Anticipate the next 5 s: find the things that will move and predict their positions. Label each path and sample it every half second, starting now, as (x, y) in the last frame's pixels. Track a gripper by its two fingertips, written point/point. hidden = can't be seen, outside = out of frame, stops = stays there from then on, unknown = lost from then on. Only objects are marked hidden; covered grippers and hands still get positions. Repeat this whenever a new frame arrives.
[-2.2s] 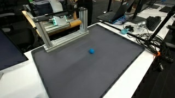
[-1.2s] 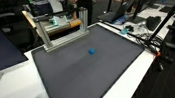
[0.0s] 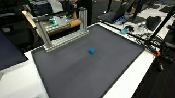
wooden roller with handle: (75, 20) (75, 20) (75, 20) (75, 20) (75, 20) (75, 20) (75, 20) (80, 18) (85, 20) (86, 23) (88, 26)
gripper: (68, 4)/(78, 4) (69, 6)/(78, 5) (69, 7)/(78, 6) (69, 8)/(78, 7) (69, 8)/(78, 7) (71, 9)/(76, 8) (72, 9)/(76, 8) (75, 4)/(81, 4) (81, 5)/(86, 4) (82, 11)/(88, 10) (82, 11)/(88, 11)

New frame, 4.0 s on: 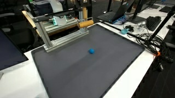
wooden roller with handle: (85, 20) (86, 23) (88, 26) (89, 31) (91, 37) (91, 42) (92, 44) (92, 45) stops
gripper: (81, 5)/(86, 4) (82, 11)/(88, 10) (82, 11)/(88, 11) (85, 18)/(91, 17) (88, 26)/(93, 25) (89, 32)/(94, 30) (89, 35)/(94, 33) (89, 35)/(94, 34) (89, 36)/(94, 34) stops

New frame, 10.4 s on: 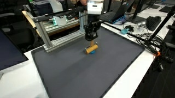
wooden roller with handle: (92, 47) (91, 47) (91, 46) (90, 46) (85, 42) (85, 40) (88, 40) (91, 39) (92, 40) (93, 38) (92, 42)
gripper: (90, 38)/(94, 36) (90, 38)/(94, 36) (89, 38)/(94, 36) (89, 37)/(93, 35) (85, 35)/(89, 33) (81, 34)/(85, 32) (84, 29)/(88, 27) (90, 27)/(92, 24) (92, 28)/(92, 25) (93, 25)/(93, 23) (92, 30)/(92, 27)

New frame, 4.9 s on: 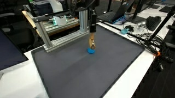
wooden roller with handle: (92, 41) (92, 45) (91, 48) (91, 49) (92, 49) stops
gripper: (92, 29)/(92, 26) (92, 35)/(91, 32) (92, 38)/(91, 35) (93, 38)/(91, 35) (93, 38)/(92, 35) (94, 38)/(92, 35) (95, 38)/(93, 35) (96, 38)/(94, 35) (95, 39)/(93, 36) stops

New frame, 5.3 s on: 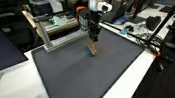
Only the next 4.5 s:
wooden roller with handle: (92, 49) (92, 49) (92, 49) (92, 48) (93, 47) (93, 47) (95, 43) (97, 36) (99, 33) (97, 31)
gripper: (94, 39)/(92, 36) (94, 39)/(91, 36) (93, 39)/(90, 36) (96, 38)/(93, 35) (97, 37)/(93, 35) (97, 37)/(94, 35) (97, 33)/(94, 30) (96, 21)/(96, 19) (99, 18)/(101, 16) (96, 17)/(101, 16)

